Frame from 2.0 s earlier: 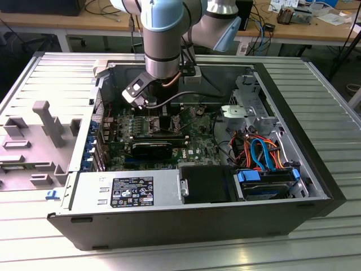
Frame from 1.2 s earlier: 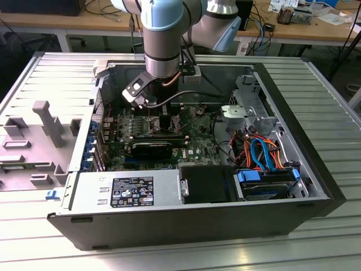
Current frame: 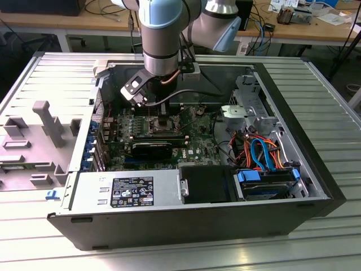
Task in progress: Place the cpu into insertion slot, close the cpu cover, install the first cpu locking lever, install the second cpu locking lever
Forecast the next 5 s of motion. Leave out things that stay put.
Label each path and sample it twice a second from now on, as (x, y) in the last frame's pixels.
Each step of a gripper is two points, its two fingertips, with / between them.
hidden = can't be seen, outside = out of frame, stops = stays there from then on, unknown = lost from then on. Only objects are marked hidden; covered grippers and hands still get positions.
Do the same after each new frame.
gripper: (163, 124)/(162, 118) (163, 125)/(163, 125) (163, 126)/(163, 126) (163, 124)/(163, 124) (166, 124)/(166, 124) (168, 121)/(168, 121) stops

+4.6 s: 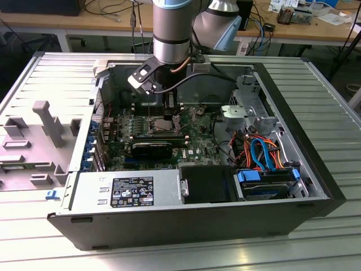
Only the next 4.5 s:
gripper: (168, 119)/(168, 119) (169, 119)/(169, 119) (171, 119)/(171, 118) (173, 118)/(173, 118) (175, 117)/(175, 117) (178, 117)/(178, 116) (181, 115)/(181, 115) (184, 112)/(184, 112) (187, 111)/(187, 111) (190, 110)/(190, 110)

